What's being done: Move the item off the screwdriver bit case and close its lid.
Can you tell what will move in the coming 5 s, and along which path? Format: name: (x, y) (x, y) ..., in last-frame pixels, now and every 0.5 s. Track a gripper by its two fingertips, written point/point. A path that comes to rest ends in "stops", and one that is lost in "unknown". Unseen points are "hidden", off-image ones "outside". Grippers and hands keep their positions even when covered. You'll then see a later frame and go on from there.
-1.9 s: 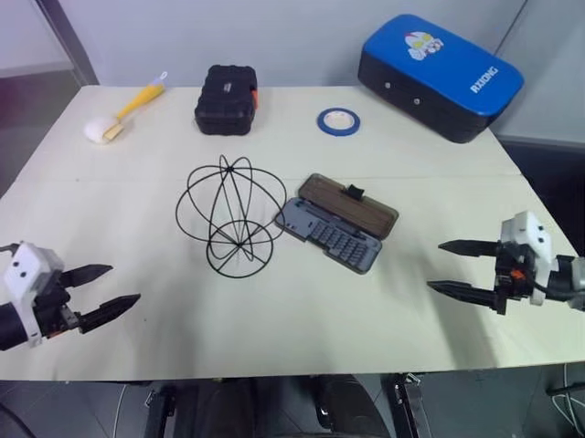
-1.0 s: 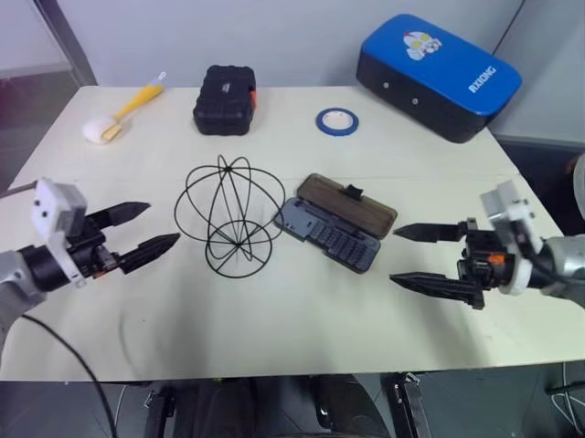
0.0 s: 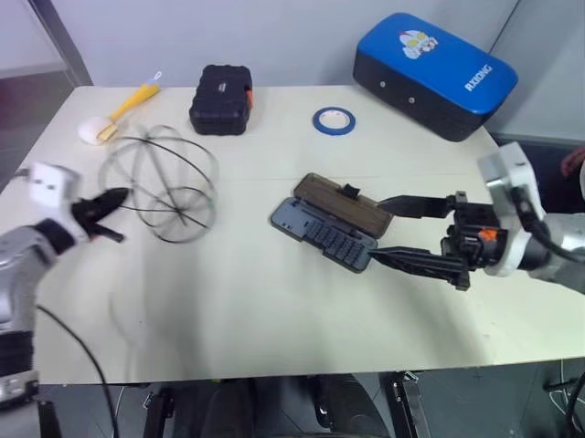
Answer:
black wire globe stand: (161, 183) (39, 194) stops
screwdriver bit case with translucent lid: (336, 224) (336, 224) (336, 224) (336, 224) (303, 253) (270, 282) (255, 297) stops
left gripper: (129, 190)/(129, 193) (34, 233)/(35, 235) (74, 290)/(104, 308) (222, 222)/(231, 265) (216, 245)/(224, 282) (211, 269)/(217, 299) (215, 312)/(217, 323) (221, 321)/(222, 326) (186, 289)/(186, 292) (191, 254)/(192, 257) (223, 252)/(223, 255)
right gripper: (376, 204)/(367, 252) (356, 201)/(352, 250) (356, 193)/(347, 232) (389, 185)/(367, 207) (347, 208)/(334, 223) (304, 232)/(301, 238) (284, 243)/(284, 247) (284, 239)/(285, 243) (287, 238)/(288, 241) (289, 238)/(290, 242) (292, 236)/(291, 245)

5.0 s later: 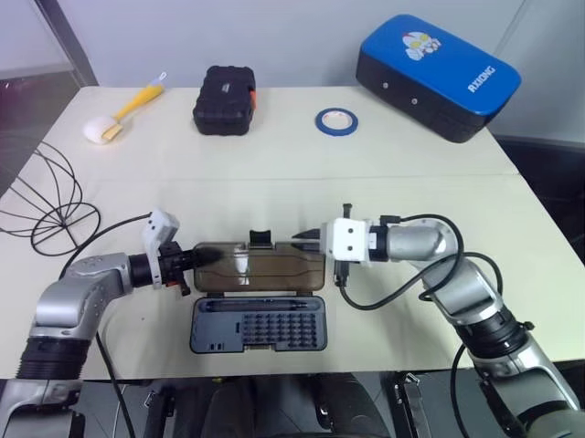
screwdriver bit case with translucent lid: (259, 297) (261, 311) (262, 321) (262, 322) (264, 335) (265, 347) (265, 349) (264, 346) (266, 341) stops
left gripper: (223, 252)/(223, 255) (231, 264)/(232, 266) (242, 255)/(243, 258) (266, 277)/(266, 281) (279, 304)/(278, 308) (274, 292)/(273, 296) (271, 285)/(271, 289) (278, 282)/(277, 286) (280, 284)/(279, 288) (282, 290)/(281, 294) (286, 295)/(285, 299)
right gripper: (292, 236)/(291, 245) (331, 215)/(326, 252) (297, 323)/(296, 335) (266, 355)/(267, 358) (275, 319)/(276, 339) (284, 330)/(284, 346) (288, 358)/(288, 363) (277, 368)/(277, 374) (285, 362)/(285, 367) (272, 365)/(272, 370) (255, 368)/(255, 373)

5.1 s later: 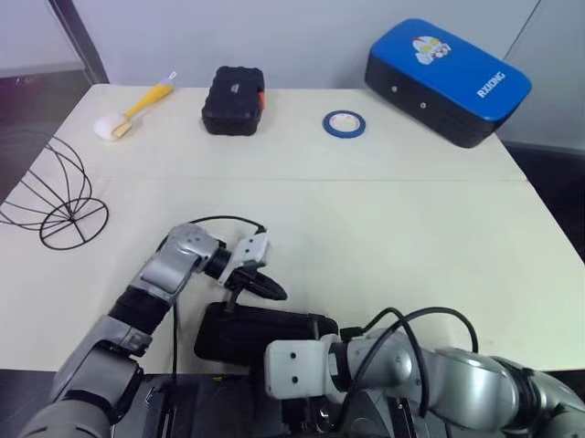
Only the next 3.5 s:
screwdriver bit case with translucent lid: (266, 339) (268, 328) (268, 325) (267, 327) (263, 329) (261, 325) stops
left gripper: (287, 296)/(286, 299) (290, 297)/(288, 301) (291, 297)/(289, 302) (287, 297)/(285, 302) (282, 299)/(280, 304) (280, 294)/(278, 298) (280, 265)/(277, 293) (224, 254)/(219, 280)
right gripper: (251, 368)/(251, 373) (253, 359)/(254, 363) (265, 356)/(266, 360) (270, 357)/(271, 361) (269, 358)/(270, 362) (265, 349)/(266, 355) (286, 347)/(267, 383) (362, 318)/(346, 364)

